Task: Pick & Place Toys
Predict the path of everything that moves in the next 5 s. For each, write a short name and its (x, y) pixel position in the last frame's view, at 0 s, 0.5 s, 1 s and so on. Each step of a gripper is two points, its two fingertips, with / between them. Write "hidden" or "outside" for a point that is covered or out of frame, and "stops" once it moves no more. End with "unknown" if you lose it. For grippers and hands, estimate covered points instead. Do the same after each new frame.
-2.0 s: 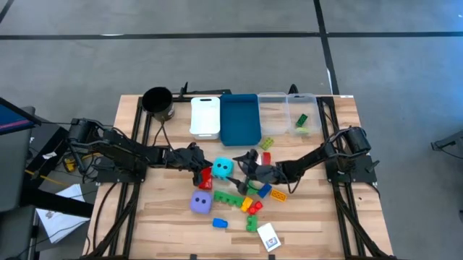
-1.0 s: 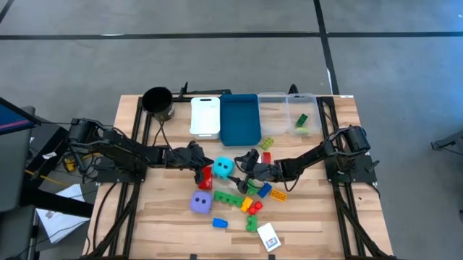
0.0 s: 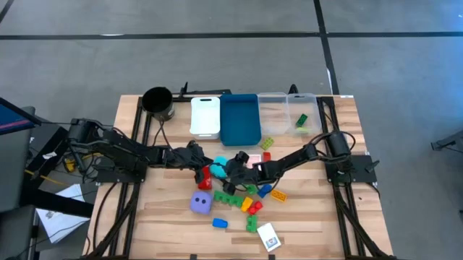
turquoise die: (220, 168) (225, 159) (234, 137) (243, 104) (235, 107) (235, 108) stops
robot's left gripper: (213, 162)/(213, 162) (213, 161)/(213, 161) (201, 132)/(201, 132) (197, 129)/(197, 129) stops
robot's right gripper: (220, 179)/(227, 163) (223, 175)/(230, 160) (231, 140)/(243, 127) (237, 115)/(250, 105) (229, 117)/(243, 105) (229, 118)/(244, 106) (228, 117)/(243, 105) (228, 118)/(242, 106) (228, 119)/(242, 106) (227, 118)/(241, 105) (226, 124)/(239, 110)

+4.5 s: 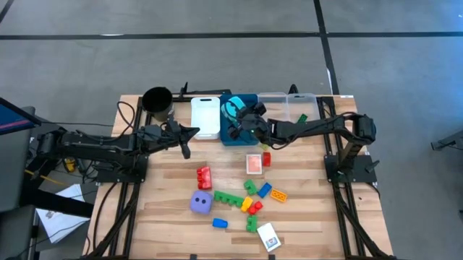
turquoise die: (233, 108) (233, 111) (234, 114) (237, 117) (238, 122) (239, 127) (240, 131) (241, 135) (241, 137) stops
robot's right gripper: (227, 118)/(241, 105) (226, 124)/(239, 110) (228, 124)/(242, 113) (233, 126)/(247, 114) (232, 130)/(244, 117) (236, 143)/(246, 129) (240, 134)/(251, 121) (241, 146)/(250, 133) (242, 143)/(252, 130) (241, 151)/(250, 137) (243, 156)/(251, 143)

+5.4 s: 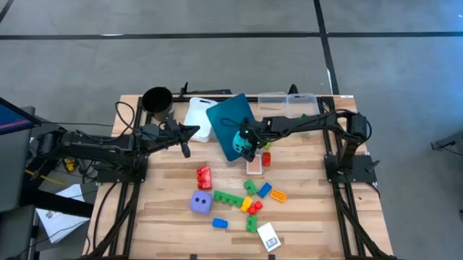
turquoise die: (243, 141) (236, 132) (232, 129) (231, 129) (231, 125) (232, 125) (233, 130) (239, 124) stops
robot's left gripper: (200, 126)/(200, 126) (200, 126)/(200, 126) (203, 124)/(203, 124) (219, 134)/(219, 134) (228, 137)/(228, 137) (223, 125)/(223, 125) (223, 123)/(223, 123) (218, 118)/(218, 118) (209, 148)/(209, 148) (211, 156)/(211, 156) (207, 180)/(207, 180)
robot's right gripper: (242, 154)/(250, 141) (233, 143)/(241, 129) (231, 144)/(238, 129) (229, 144)/(236, 129) (227, 141)/(235, 126) (234, 146)/(243, 131) (234, 146)/(243, 131) (235, 145)/(244, 130) (234, 161)/(240, 143) (237, 187)/(238, 167) (226, 196)/(228, 175)

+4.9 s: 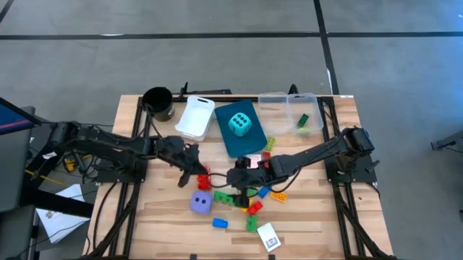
purple die: (201, 202) (203, 202) (204, 202) (210, 195) (214, 186) (217, 178) (217, 178) (215, 178) (213, 179) stops
large red block: (205, 178) (205, 178) (205, 178) (205, 174) (205, 167) (205, 160) stops
long green block: (229, 199) (229, 199) (229, 199) (234, 196) (235, 196) stops
robot's left gripper: (208, 175)/(208, 175) (195, 207)/(195, 207) (202, 207)/(202, 207) (214, 187)/(214, 187) (216, 182)/(216, 182) (216, 183)/(216, 183) (221, 171)/(221, 171) (222, 168)/(222, 168) (218, 169)/(218, 169) (200, 168)/(200, 168) (199, 178)/(199, 178)
robot's right gripper: (227, 196)/(229, 175) (225, 191)/(228, 171) (225, 194)/(228, 173) (224, 197)/(227, 176) (226, 188)/(231, 168) (229, 183)/(233, 163) (230, 179)/(234, 160) (225, 187)/(227, 168) (218, 187)/(220, 169) (219, 187)/(220, 168) (221, 183)/(223, 164)

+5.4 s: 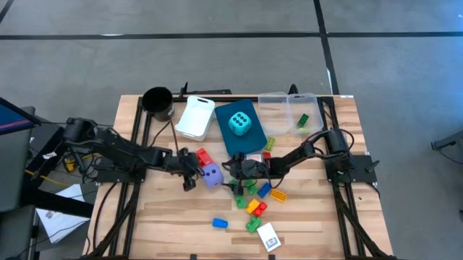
long green block: (237, 194) (237, 194) (237, 194) (237, 194) (237, 194) (237, 194) (238, 194) (241, 192) (247, 189) (246, 185) (246, 185)
robot's left gripper: (199, 171)/(199, 171) (208, 162)/(208, 162) (195, 173)/(195, 173) (201, 177)/(201, 177) (205, 172)/(205, 172) (205, 169)/(205, 169) stops

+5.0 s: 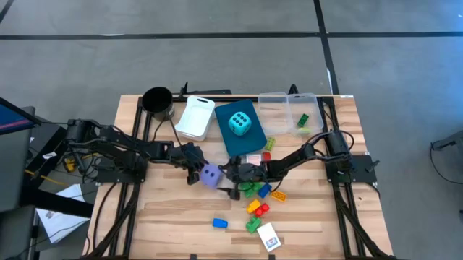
purple die: (211, 176) (209, 175) (209, 174) (211, 174) (212, 173) (214, 173) (215, 172) (216, 173) (216, 169) (220, 154) (236, 139)
robot's right gripper: (217, 188)/(219, 170) (214, 182)/(219, 165) (219, 177)/(225, 160) (225, 175)/(232, 159) (224, 186)/(229, 169) (219, 185)/(224, 168) (218, 180)/(223, 163) (220, 182)/(224, 165) (221, 172)/(223, 165) (224, 157)/(226, 153) (242, 130)/(242, 130)

